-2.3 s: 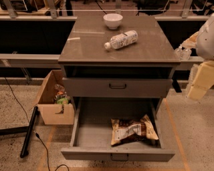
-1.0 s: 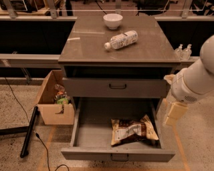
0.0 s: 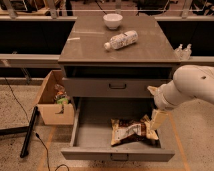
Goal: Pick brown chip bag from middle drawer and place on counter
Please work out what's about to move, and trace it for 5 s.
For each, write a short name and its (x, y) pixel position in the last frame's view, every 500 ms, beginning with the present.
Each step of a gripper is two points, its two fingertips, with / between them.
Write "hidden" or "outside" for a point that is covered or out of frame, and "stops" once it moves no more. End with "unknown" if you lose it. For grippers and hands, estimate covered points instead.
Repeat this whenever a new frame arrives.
brown chip bag: (133, 131) (133, 131) (133, 131) (133, 131) (133, 131) (133, 131) (133, 131) (134, 131) (137, 125) (141, 115) (147, 105)
robot gripper with yellow fingers: (148, 88)/(151, 130) (147, 92)/(151, 132) (145, 97)/(151, 134) (142, 103)/(149, 137) (138, 108)/(144, 140) (134, 114)/(141, 142) (134, 119)/(138, 137) (134, 122)/(136, 130) (138, 117)/(140, 122) (144, 105)/(146, 111) (152, 93)/(153, 99)

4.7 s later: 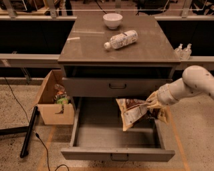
brown chip bag: (142, 112) (149, 102) (156, 95) (156, 91) (157, 77) (155, 64) (149, 53) (144, 47) (136, 41) (131, 38) (128, 39)
clear plastic water bottle: (122, 40) (122, 40) (122, 40) (122, 40) (122, 40) (122, 40) (122, 40) (121, 39) (120, 38) (118, 37) (117, 37)
robot gripper with yellow fingers: (146, 101)/(147, 107) (155, 89)/(156, 96) (164, 80)/(165, 88) (163, 76)/(164, 84) (166, 62)/(166, 71) (163, 47)/(163, 56) (156, 37)/(155, 45) (151, 32)/(149, 40) (144, 27)/(142, 34) (138, 24)/(136, 31) (135, 26)/(133, 34)

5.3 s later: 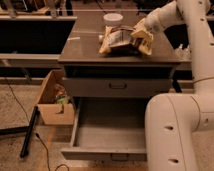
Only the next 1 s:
robot gripper with yellow fingers: (133, 28)/(131, 35) (157, 15)/(147, 36) (181, 2)/(163, 37)

